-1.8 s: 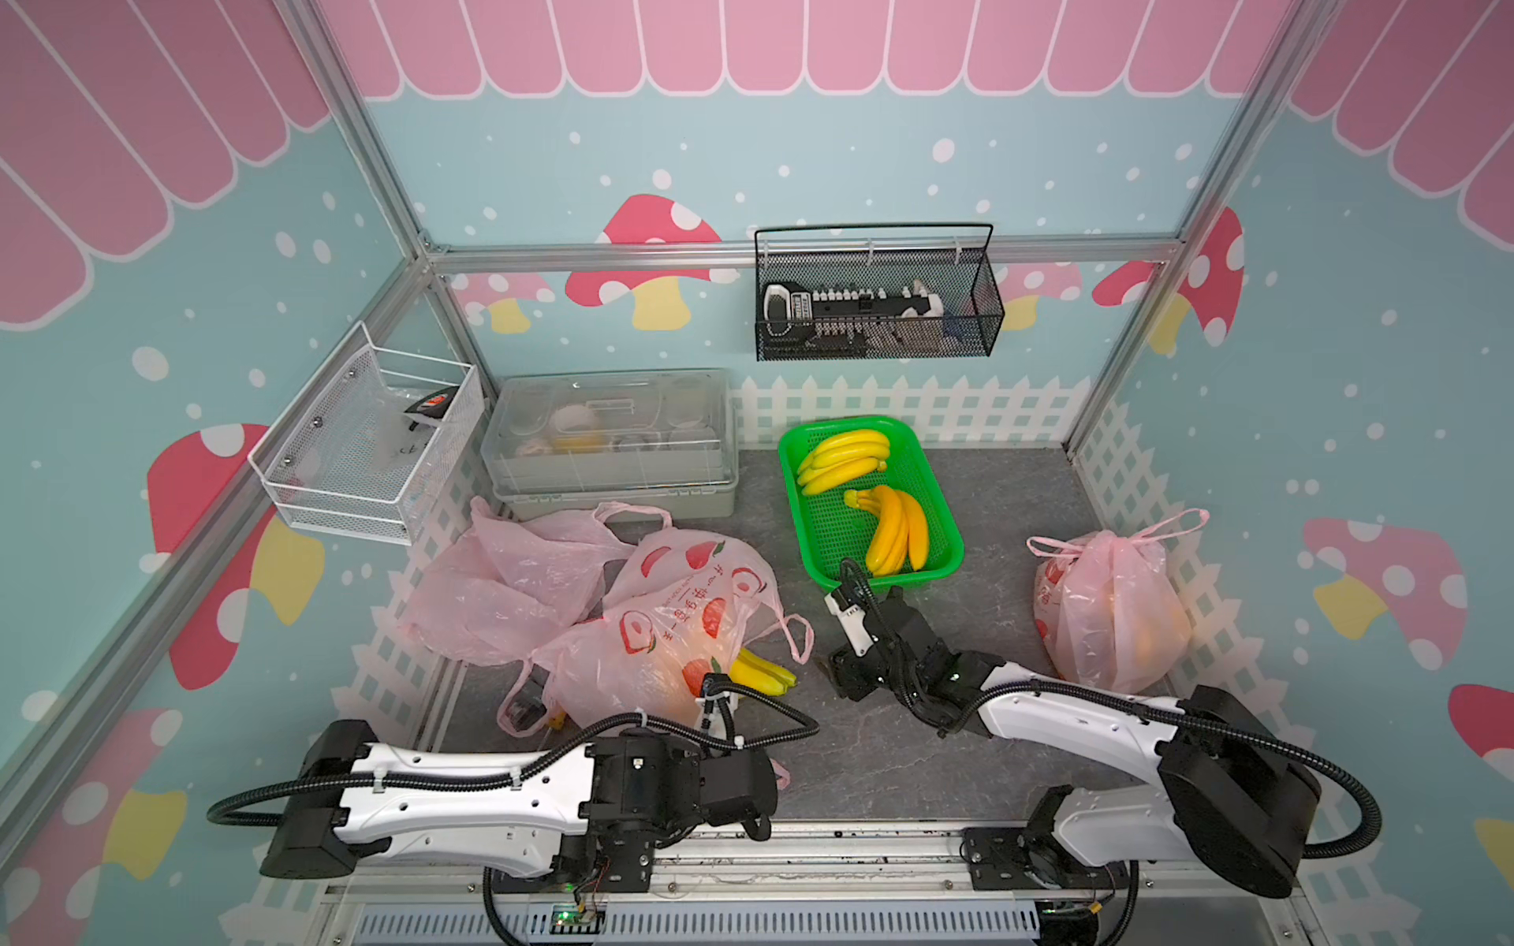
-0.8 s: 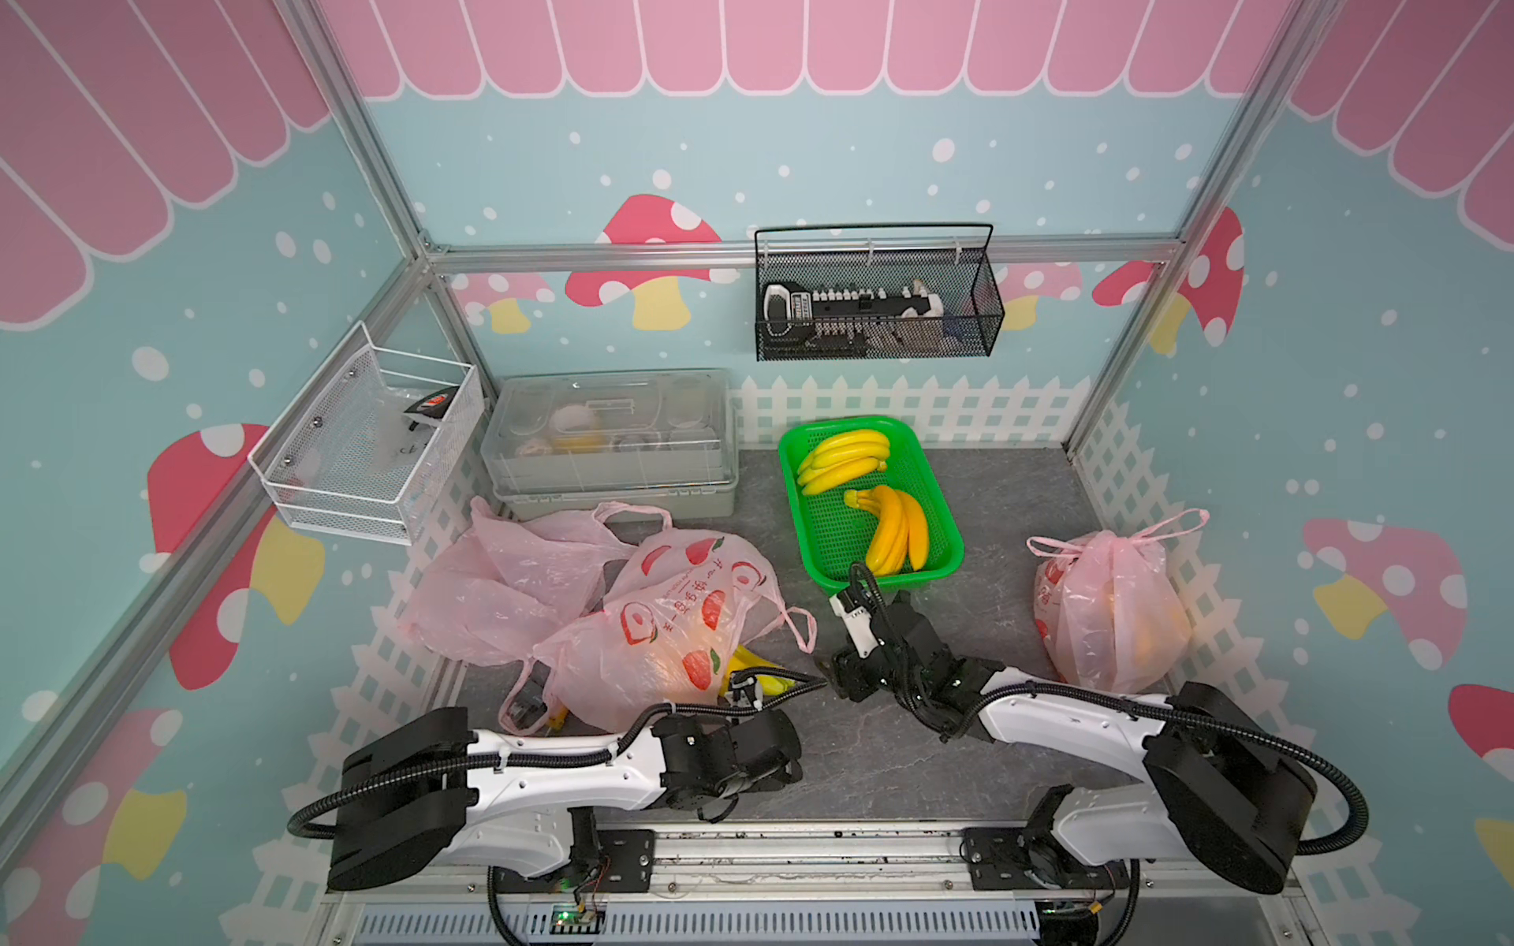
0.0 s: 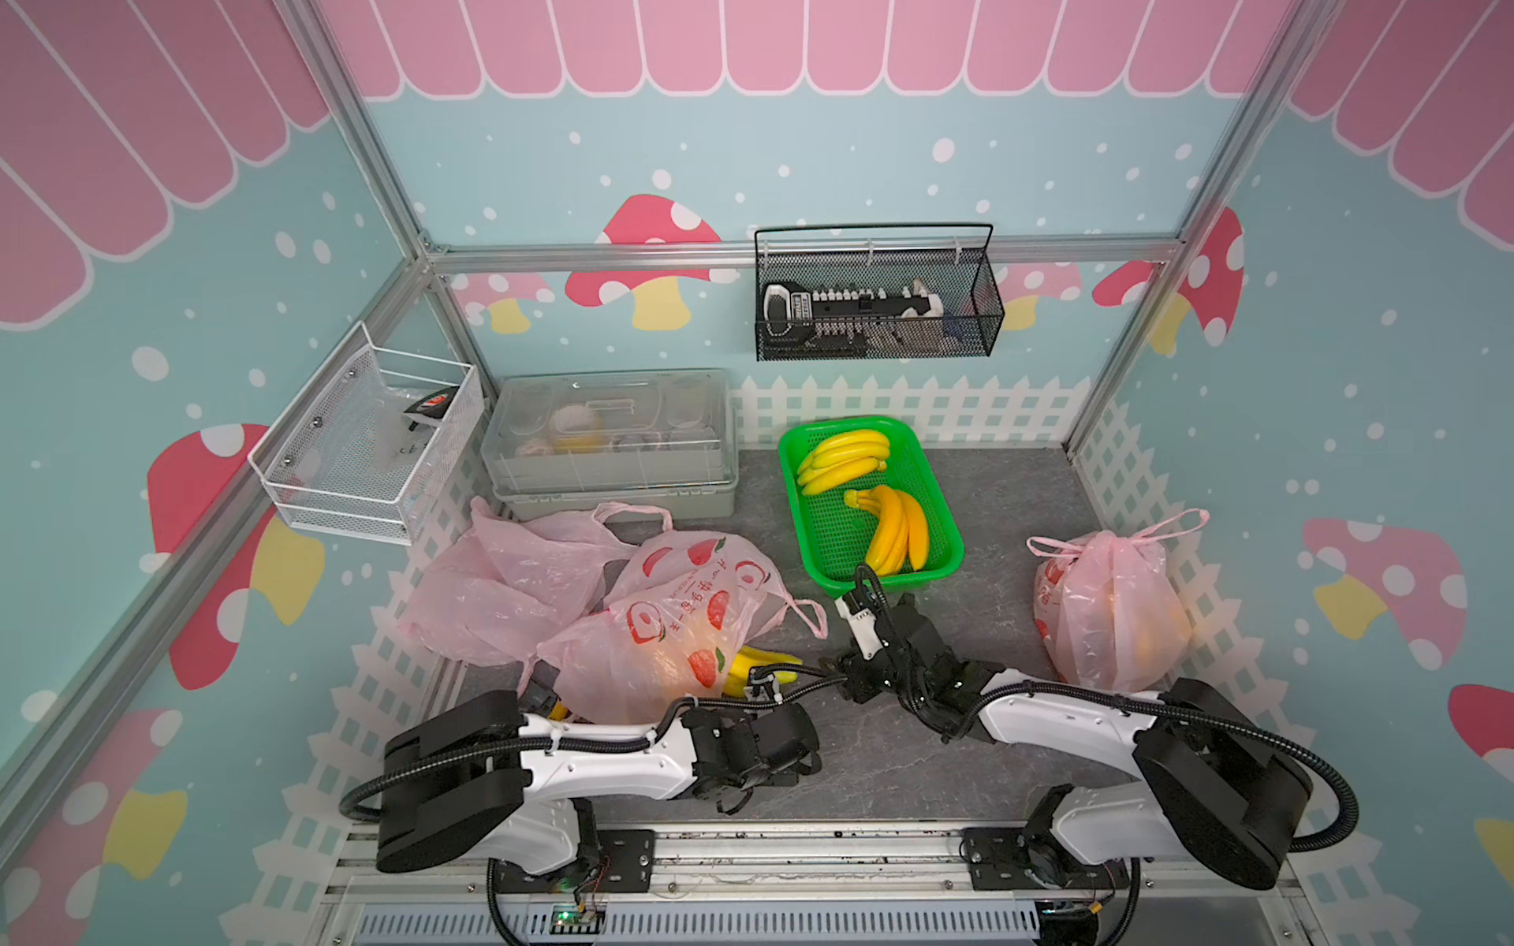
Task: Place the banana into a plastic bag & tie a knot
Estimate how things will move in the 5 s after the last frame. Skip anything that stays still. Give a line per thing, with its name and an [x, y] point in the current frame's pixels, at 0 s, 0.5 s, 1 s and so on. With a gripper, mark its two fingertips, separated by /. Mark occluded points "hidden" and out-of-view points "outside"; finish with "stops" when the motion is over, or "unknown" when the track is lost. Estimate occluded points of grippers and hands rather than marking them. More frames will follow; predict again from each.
pink plastic bag with red print: [665, 627] [655, 627] [652, 627] [679, 618] [717, 615] [730, 625] [729, 627] [727, 627] stops
yellow banana bunch: [750, 665] [748, 665] [748, 665] [777, 662] [815, 675] [824, 701] [819, 702] [820, 702] [821, 706] [813, 686] [792, 645]
orange-yellow banana bunch: [691, 660] [691, 660] [691, 660] [717, 666] [744, 680] [742, 699] stops
robot's left gripper: [782, 752]/[783, 752] [764, 721]/[765, 721] [757, 721]/[759, 721] [762, 698]/[764, 698] [760, 618]/[761, 617] [768, 652]/[769, 652] [765, 664]/[766, 664] [760, 668]/[761, 668] [757, 668]/[758, 668] [759, 669]/[760, 669] [773, 658]/[774, 658]
robot's right gripper: [821, 662]/[849, 647] [790, 635]/[816, 625] [757, 632]/[779, 620] [766, 626]/[769, 625] [810, 623]/[810, 623] [823, 648]/[851, 636] [829, 715]/[852, 686] [816, 718]/[837, 682] [808, 714]/[816, 699] [797, 690]/[807, 677] [760, 630]/[773, 625]

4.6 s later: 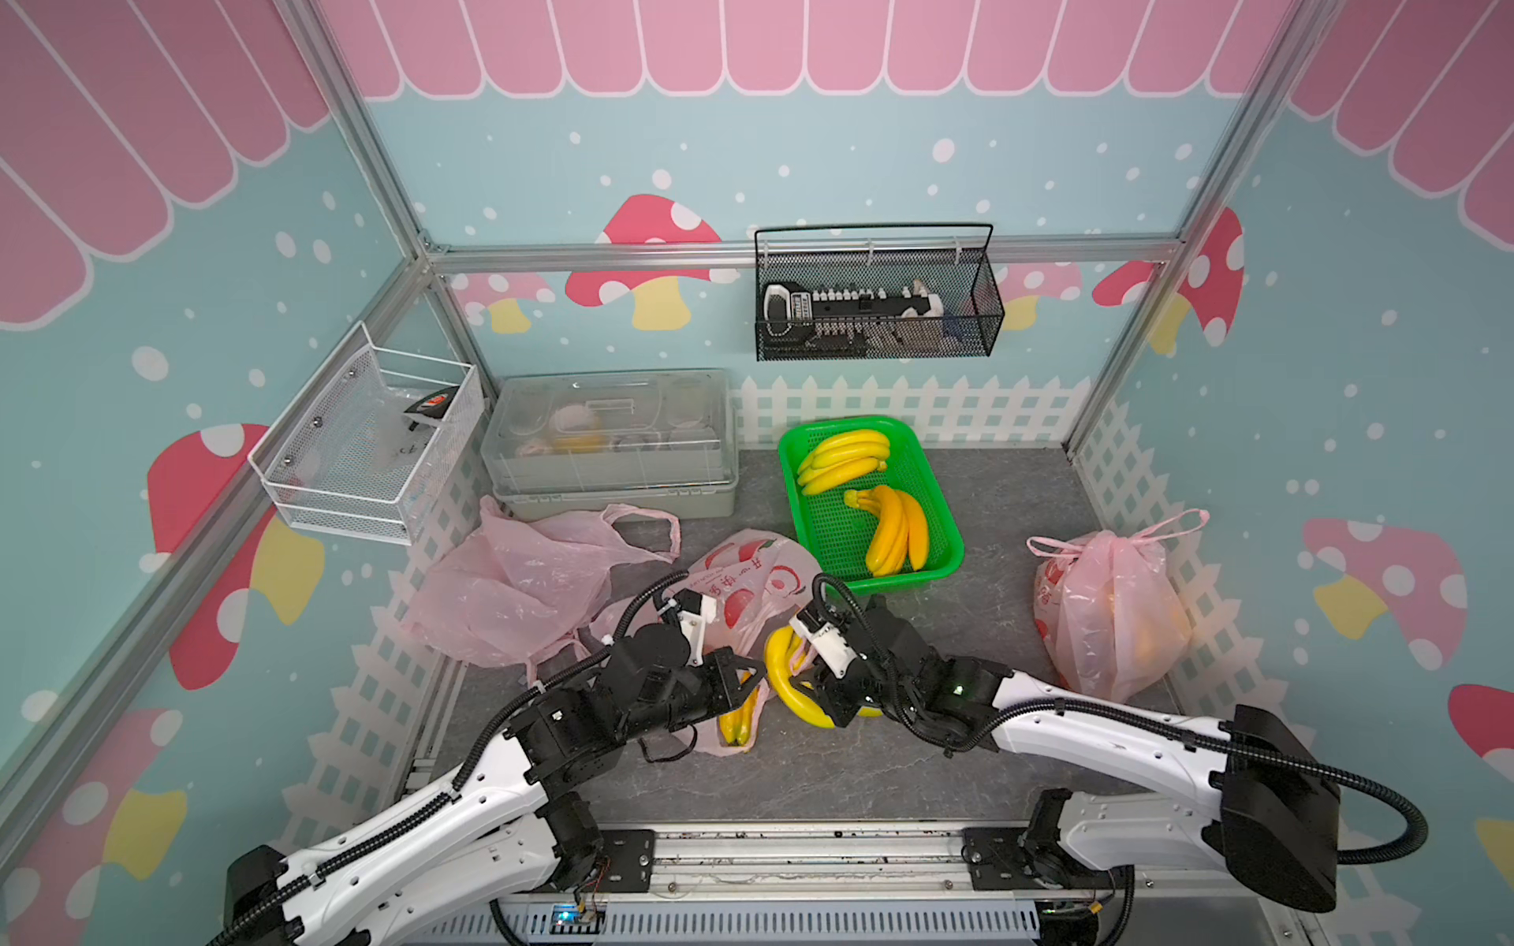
yellow banana bunch: [811, 681] [788, 636] [782, 631] [777, 627] [771, 622] [783, 622] [798, 622] [806, 626] stops
orange-yellow banana bunch: [738, 702] [743, 698] [745, 690] [748, 682] [750, 674] [754, 672] [760, 670] stops
robot's left gripper: [763, 668]/[764, 668] [775, 655]/[776, 655] [774, 644]/[775, 644] [760, 630]/[761, 630] [759, 629]/[759, 629] [746, 615]/[747, 615] [685, 522]/[686, 521] [679, 523]/[680, 522] [700, 521]/[701, 521] [711, 522]/[712, 522] [713, 522]/[714, 521]
robot's right gripper: [793, 680]/[804, 668] [754, 615]/[767, 612] [753, 588]/[774, 591] [776, 605]/[808, 599] [815, 623]/[845, 617] [827, 605]/[827, 605] [868, 528]/[868, 527] [855, 571]/[885, 552] [789, 571]/[815, 539] [724, 565]/[739, 541] [707, 562]/[722, 540]

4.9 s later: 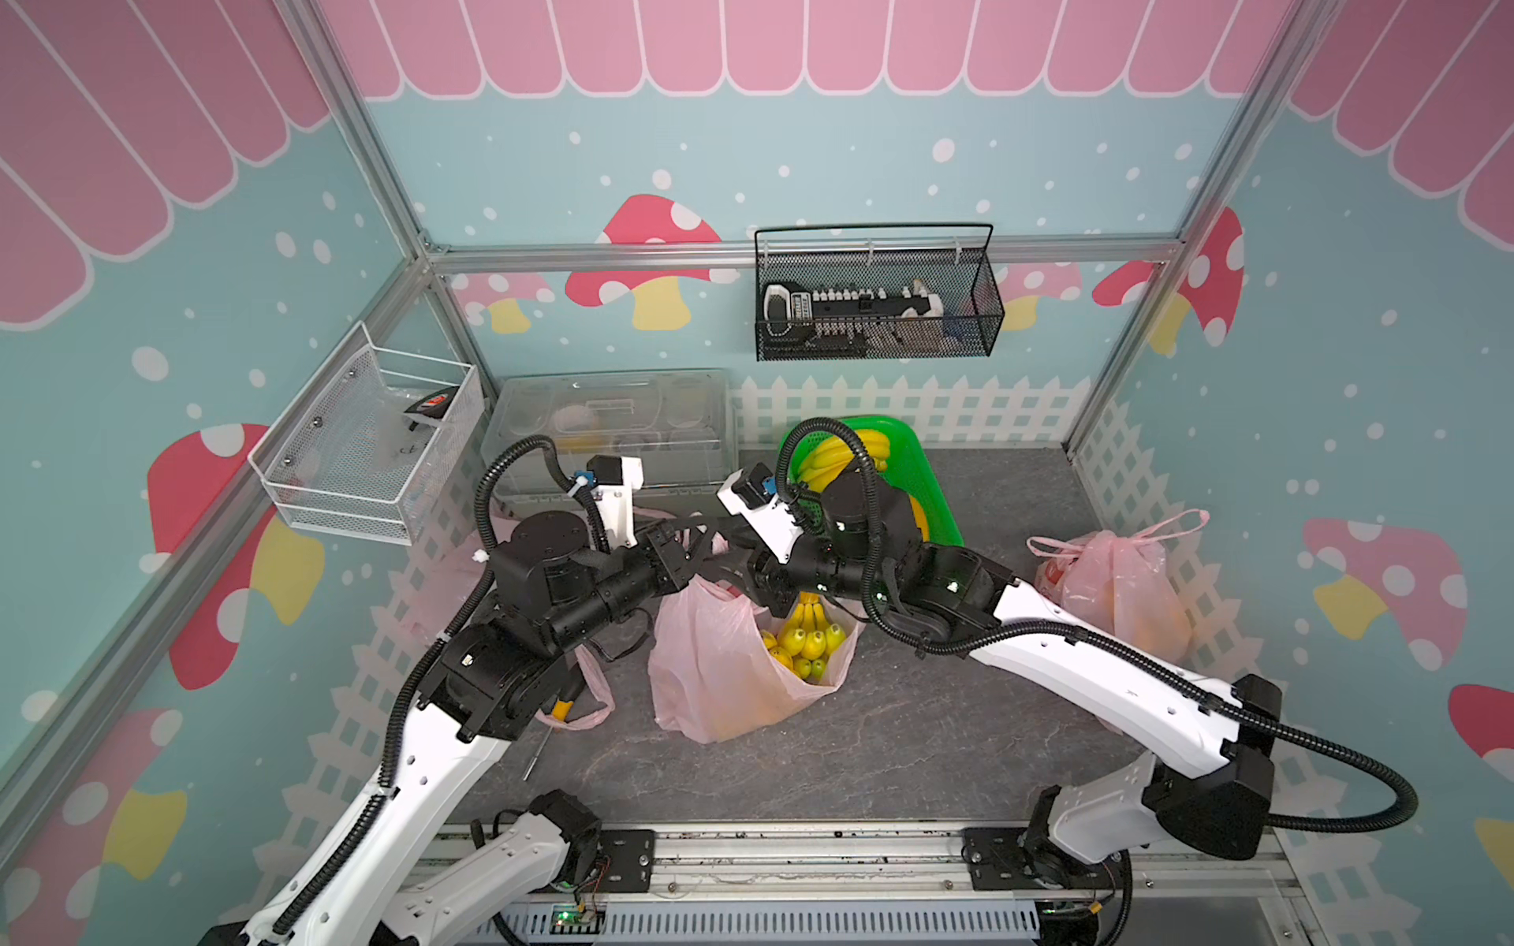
robot's left gripper: [714, 522]/[715, 521] [713, 523]/[714, 522] [614, 532]/[648, 536] [686, 531]/[724, 548] [744, 543]/[769, 562] [753, 558]/[754, 559] [740, 555]/[741, 555] [745, 559]/[746, 559] [761, 562]/[762, 563] [780, 559]/[781, 559] [791, 574]/[793, 576]
robot's right gripper: [706, 562]/[721, 540] [715, 548]/[715, 547] [732, 510]/[732, 510] [725, 520]/[725, 520] [725, 517]/[726, 516] [737, 509]/[740, 507] [836, 555]/[859, 517] [821, 568]/[836, 540] [804, 548]/[805, 548] [811, 527]/[811, 527] [781, 540]/[782, 540]

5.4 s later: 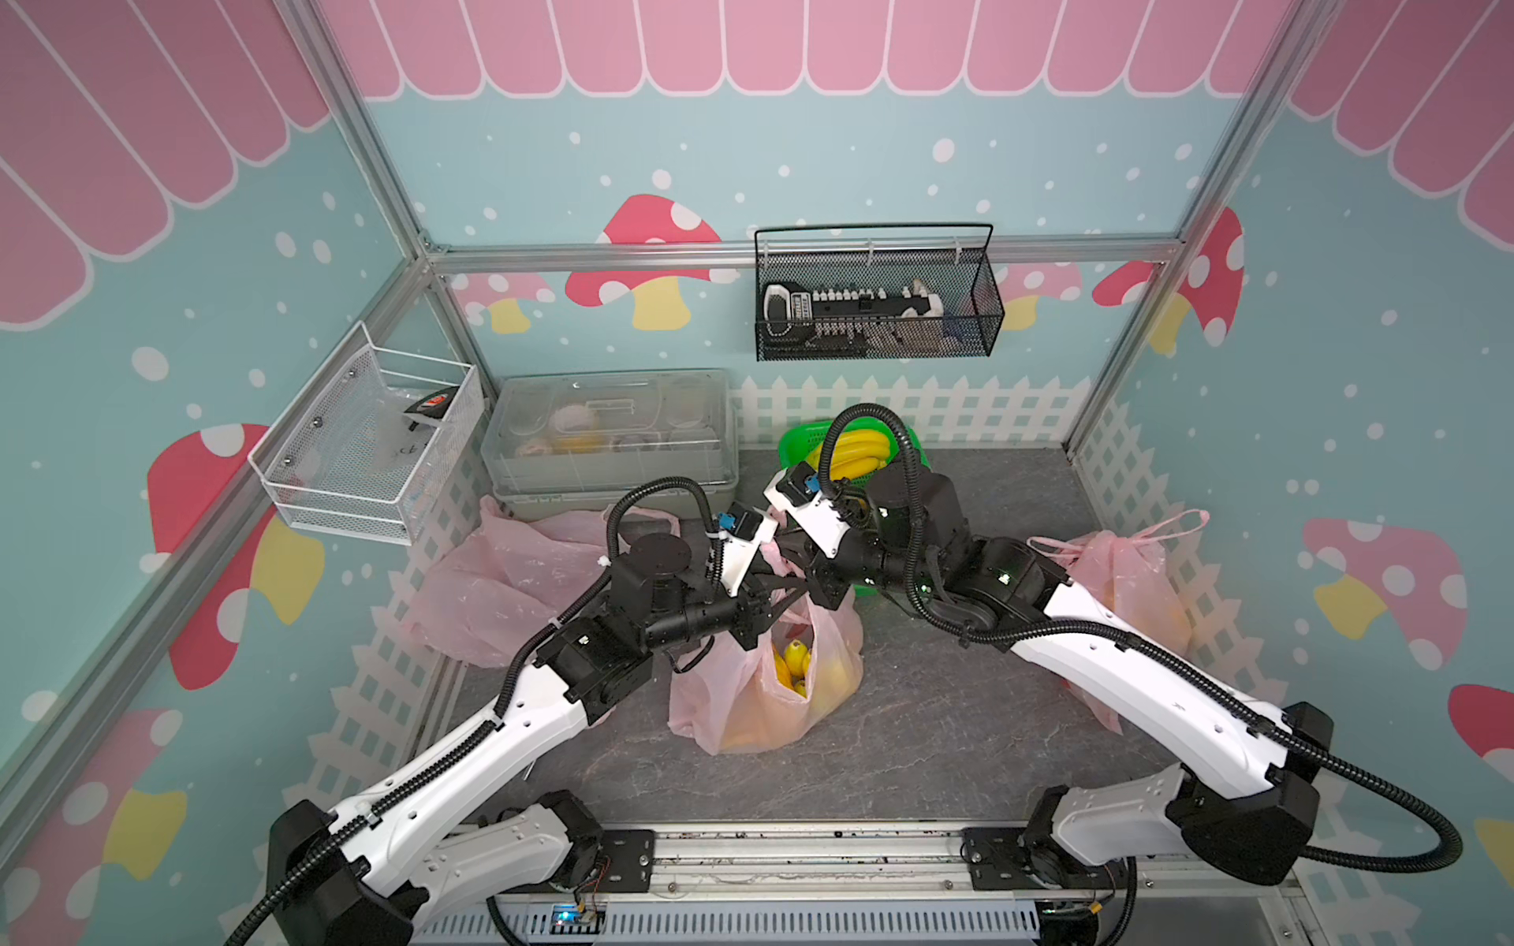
robot's left gripper: [800, 579]/[807, 586] [796, 572]/[805, 579] [800, 577]/[801, 577] [813, 595]/[813, 596] [819, 603]/[819, 604] [801, 587]/[802, 588] [796, 588]/[796, 589] [787, 600]/[788, 601] [773, 607]/[780, 613] stops
robot's right gripper: [769, 544]/[769, 544] [761, 560]/[762, 560] [765, 566]/[772, 554] [802, 541]/[826, 514] [775, 564]/[796, 537] [810, 557]/[810, 557] [805, 591]/[805, 591] [794, 608]/[794, 608] [791, 609]/[791, 609] [788, 622]/[788, 622] [767, 633]/[767, 633]

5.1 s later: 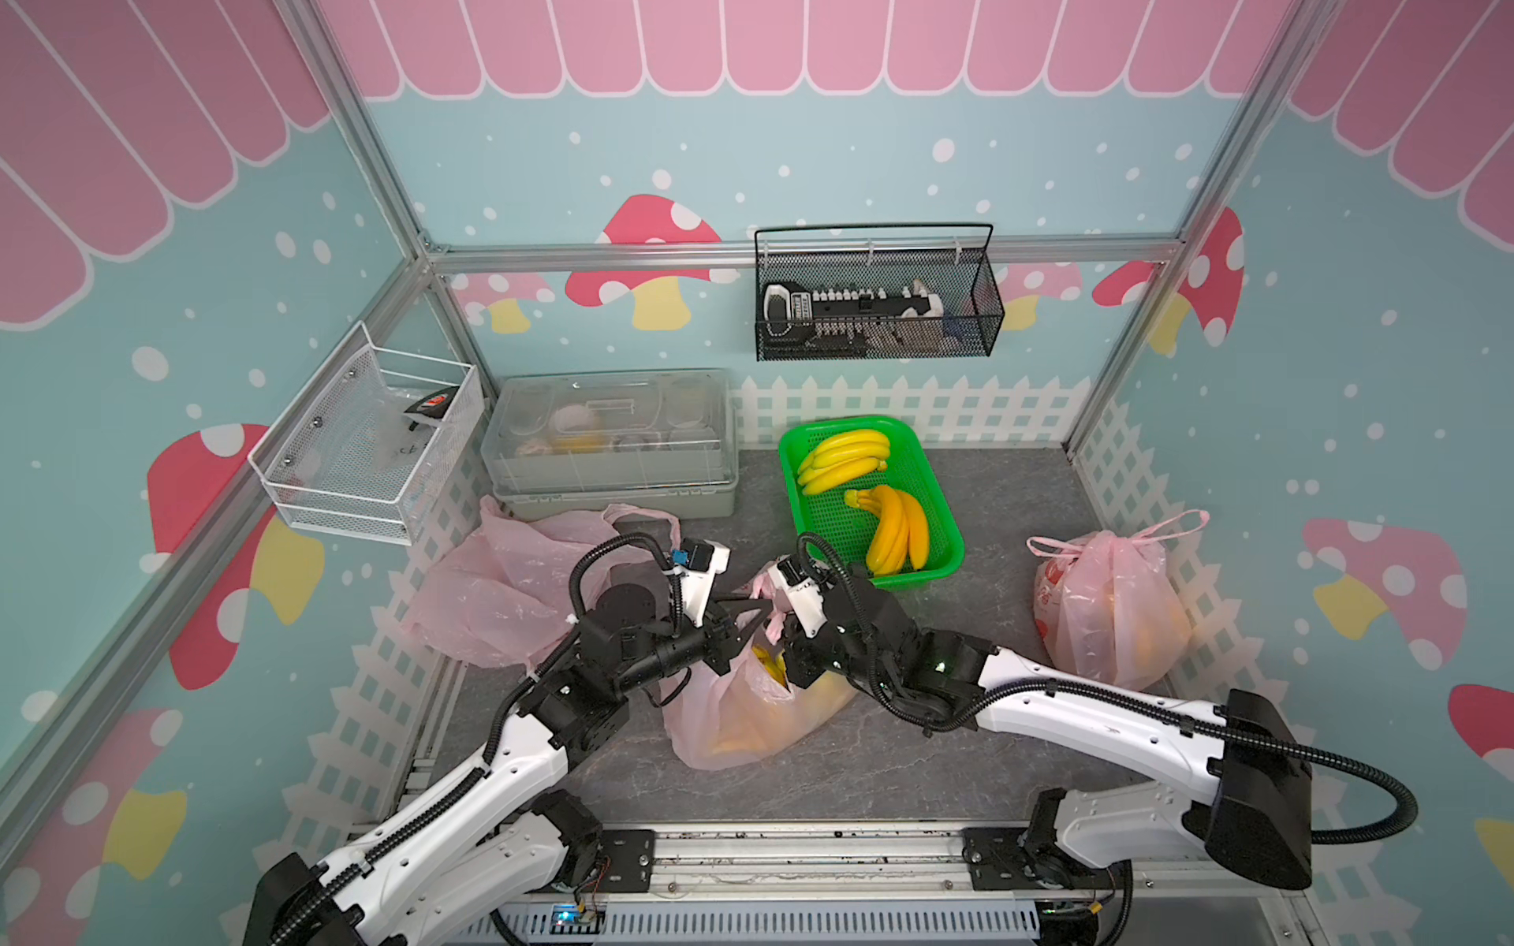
robot's left gripper: [764, 601]/[771, 606] [755, 602]/[770, 611] [768, 606]/[773, 609] [772, 614]/[773, 615] [785, 629]/[786, 630] [790, 641]/[790, 642] [785, 634]/[790, 642] [767, 618]/[784, 636] [780, 628]/[783, 631] [783, 630]/[783, 631] [809, 630]/[815, 637]
robot's right gripper: [765, 626]/[766, 626] [766, 618]/[766, 618] [765, 627]/[765, 626] [792, 635]/[813, 600] [790, 650]/[799, 612] [785, 656]/[789, 630] [791, 638]/[791, 637] [803, 620]/[803, 620] [806, 614]/[806, 614] [809, 591]/[809, 591] [789, 592]/[790, 591]

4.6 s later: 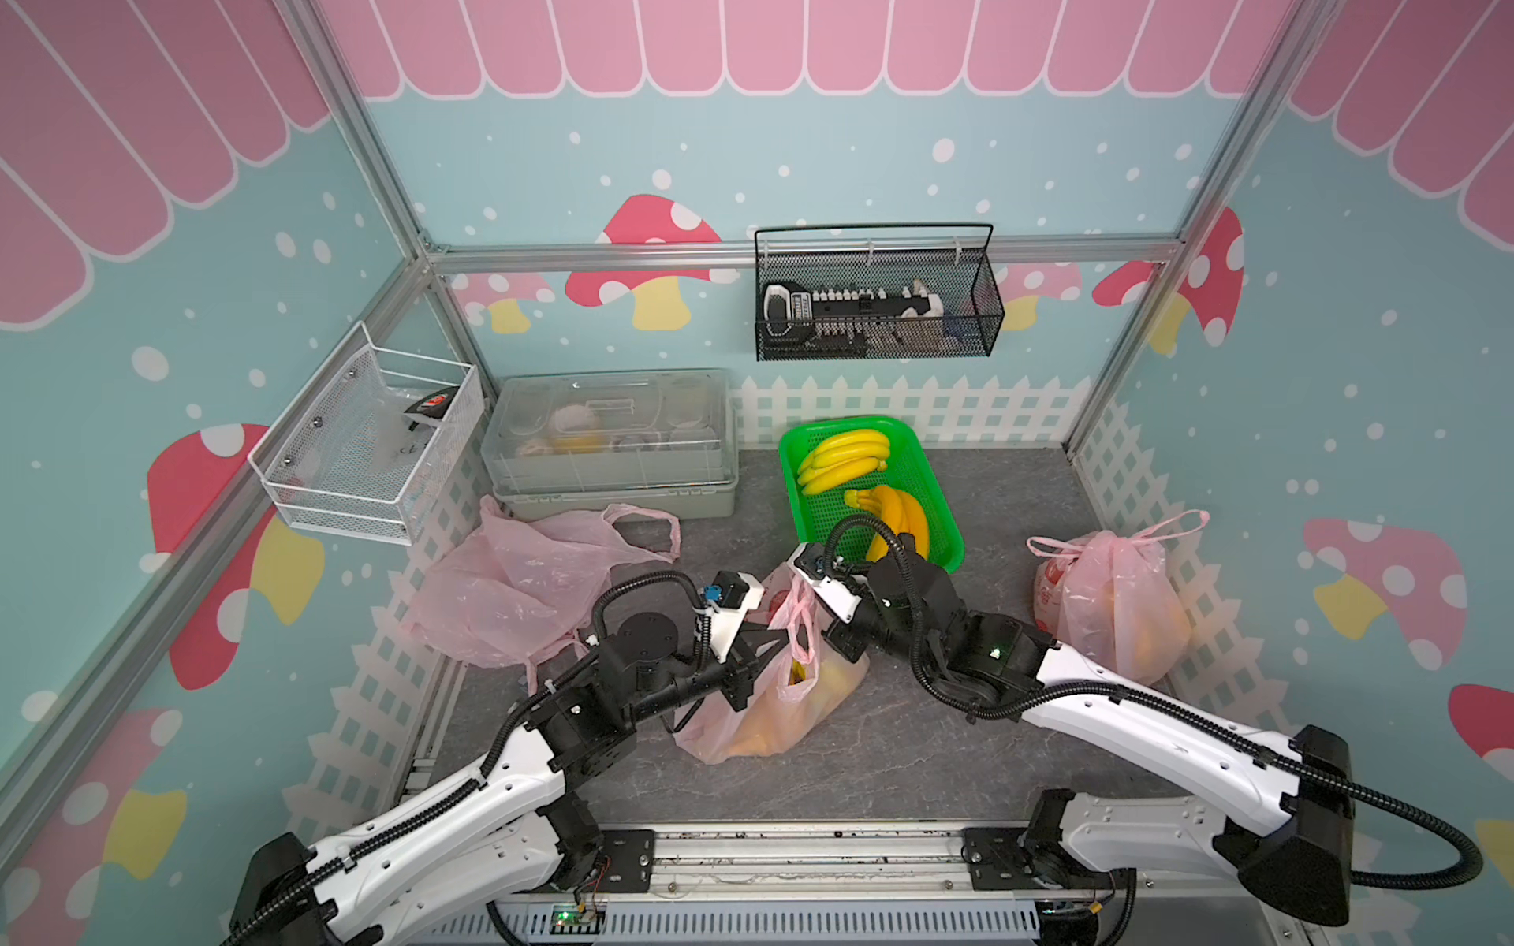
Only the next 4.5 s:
robot's left gripper: [791, 634]/[792, 635] [809, 626]/[817, 636] [751, 599]/[774, 617] [747, 600]/[764, 608] [771, 600]/[791, 611] [786, 610]/[806, 623] [764, 597]/[789, 613] [747, 592]/[765, 600] [767, 598]/[780, 605] [775, 597]/[776, 598]
robot's right gripper: [808, 587]/[808, 587] [791, 590]/[791, 590] [789, 580]/[790, 580] [787, 581]/[788, 581] [779, 592]/[780, 592] stops

